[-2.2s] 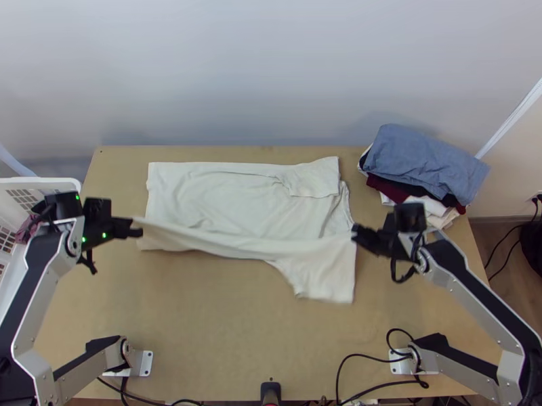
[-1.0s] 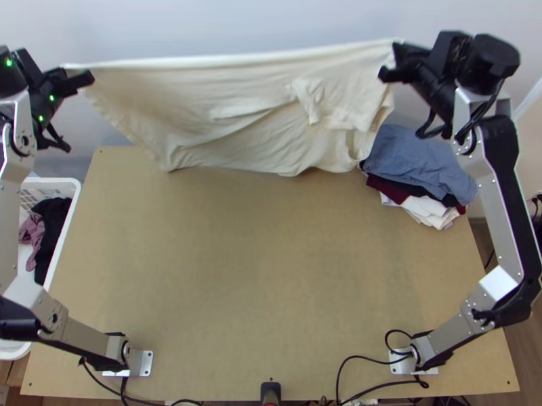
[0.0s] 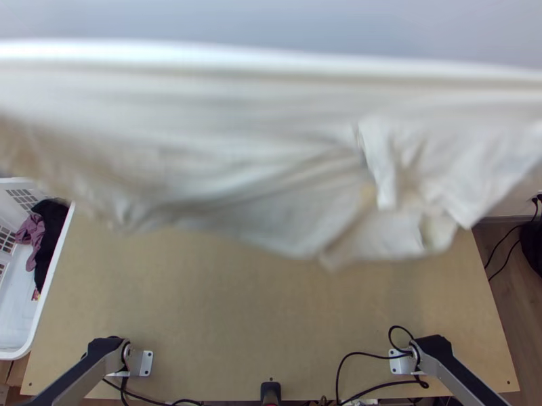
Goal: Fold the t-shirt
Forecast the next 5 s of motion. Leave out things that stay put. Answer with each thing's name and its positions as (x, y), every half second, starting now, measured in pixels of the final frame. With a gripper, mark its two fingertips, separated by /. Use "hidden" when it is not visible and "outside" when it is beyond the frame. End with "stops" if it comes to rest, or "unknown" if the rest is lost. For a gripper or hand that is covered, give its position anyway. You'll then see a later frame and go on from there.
cream t-shirt: (279, 148) (249, 247) (248, 264) (252, 260) (249, 247) (249, 237) (249, 231) (250, 235) (251, 240) (251, 245) (250, 245)
robot's left gripper: outside outside/(5, 155) (81, 210)/(110, 202) (111, 194)/(141, 183) (124, 168)/(128, 166) (123, 166)/(148, 154) (124, 166)/(150, 155) (118, 173)/(145, 160) (120, 195)/(147, 183) (123, 210)/(150, 198) (129, 212)/(129, 212)
robot's right gripper: outside (501, 161)/(501, 161) (390, 203)/(390, 203) (367, 185)/(367, 185) (350, 165)/(350, 165) (341, 157)/(341, 157) (340, 153)/(340, 153) (343, 165)/(343, 165) (344, 170)/(344, 170) (343, 194)/(343, 194) (357, 200)/(357, 200)

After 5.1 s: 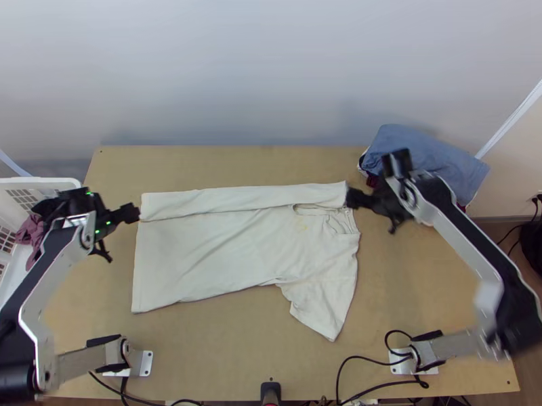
cream t-shirt: (250, 245) (250, 245) (250, 245) (250, 245) (250, 245) (250, 245) (250, 245) (251, 245) (252, 241) (252, 234) (247, 221)
robot's left gripper: (122, 211)/(122, 211) (116, 211)/(116, 211) (118, 213)/(118, 213) (116, 214)/(116, 214) (135, 266)/(135, 266) (131, 305)/(131, 305) (135, 305)/(135, 305) (128, 302)/(128, 302) (128, 258)/(153, 276) (120, 237)/(147, 249) (116, 208)/(145, 218)
robot's right gripper: (363, 206)/(363, 206) (366, 282)/(366, 282) (356, 283)/(356, 283) (352, 284)/(352, 284) (348, 287)/(348, 287) (348, 286)/(348, 286) (348, 286)/(348, 286) (359, 284)/(359, 284) (352, 265)/(352, 265) (357, 244)/(357, 244) (350, 205)/(350, 205)

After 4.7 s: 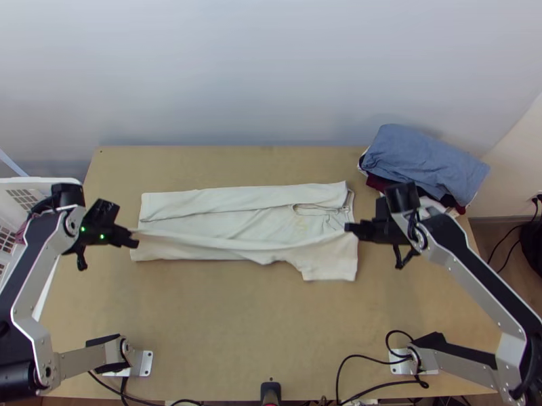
cream t-shirt: (250, 228) (246, 217) (247, 210) (247, 210) (247, 210) (248, 210) (248, 210) (244, 209) (232, 210) (220, 211) (213, 212)
robot's left gripper: (117, 226)/(145, 237) (119, 198)/(147, 207) (139, 191)/(139, 191) (128, 179)/(128, 179) (134, 204)/(134, 204) (146, 210)/(146, 210) (165, 213)/(165, 213) (149, 205)/(149, 205) (94, 214)/(94, 214) (100, 196)/(100, 196) (178, 171)/(178, 171)
robot's right gripper: (354, 228)/(354, 228) (347, 194)/(347, 194) (342, 173)/(342, 173) (338, 153)/(338, 153) (342, 138)/(342, 138) (356, 107)/(356, 107) (378, 84)/(378, 84) (393, 75)/(393, 75) (400, 79)/(400, 79) (390, 99)/(390, 99) (372, 125)/(372, 125)

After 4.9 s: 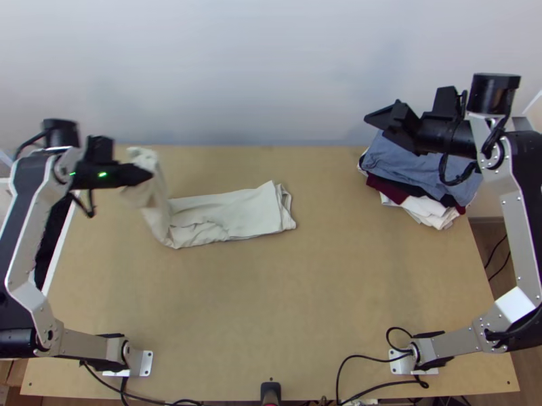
cream t-shirt: (210, 211) (223, 212) (235, 212) (241, 215) (242, 216) (242, 216) (242, 216) (239, 216) (232, 211) (260, 185) (313, 134)
robot's left gripper: (160, 173)/(160, 173) (227, 182)/(227, 182) (256, 193)/(256, 193) (287, 188)/(287, 188) (258, 156)/(258, 156) (202, 122)/(202, 122) (164, 117)/(164, 117) (146, 116)/(146, 116) (129, 115)/(129, 115) (125, 114)/(125, 114) (121, 114)/(121, 114)
robot's right gripper: (373, 124)/(373, 124) (373, 128)/(373, 128) (367, 137)/(367, 137) (362, 150)/(362, 150) (320, 197)/(320, 197) (297, 215)/(297, 215) (288, 206)/(288, 206) (268, 204)/(268, 204) (247, 199)/(247, 199) (257, 177)/(257, 177) (321, 105)/(321, 105)

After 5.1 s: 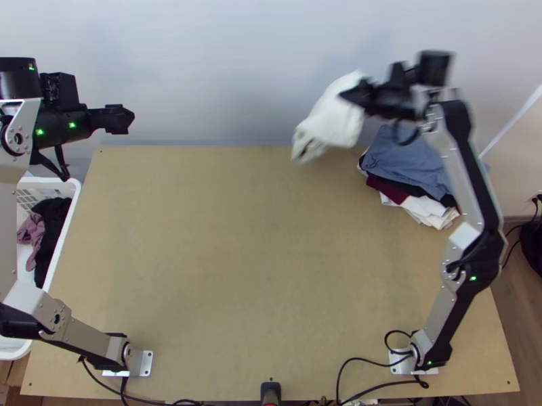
cream t-shirt: (332, 117) (383, 96) (408, 110) (424, 127) (426, 145) (427, 152) stops
robot's left gripper: (121, 114)/(121, 114) (122, 114)/(122, 114) (130, 113)/(130, 113) (132, 113)/(132, 113) (139, 115)/(139, 115) (140, 115)/(140, 115) (140, 115)/(140, 115) (138, 113)/(138, 113) (134, 113)/(134, 113) (134, 112)/(134, 112) (129, 110)/(129, 110)
robot's right gripper: (342, 88)/(342, 88) (401, 66)/(401, 66) (437, 70)/(437, 70) (454, 105)/(454, 105) (462, 142)/(462, 142) (475, 162)/(475, 162) (512, 135)/(512, 135) (458, 129)/(458, 129) (458, 144)/(458, 144) (476, 107)/(476, 107) (415, 125)/(415, 125)

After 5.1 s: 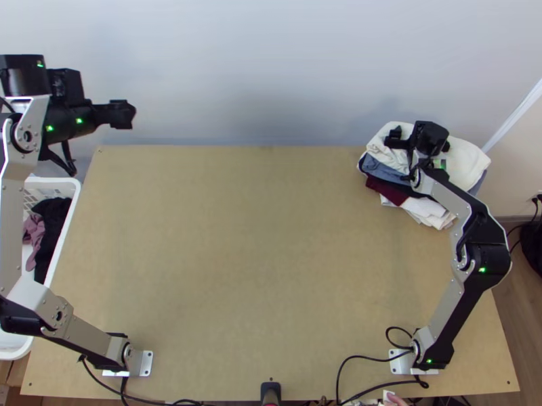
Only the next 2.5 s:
robot's left gripper: (122, 107)/(122, 107) (83, 76)/(83, 76) (4, 64)/(4, 64) (18, 181)/(18, 181) (74, 237)/(74, 237) (91, 245)/(91, 245)
robot's right gripper: (415, 125)/(415, 125) (437, 116)/(437, 116) outside (509, 156)/(509, 156) (431, 224)/(431, 224) (420, 242)/(420, 242)

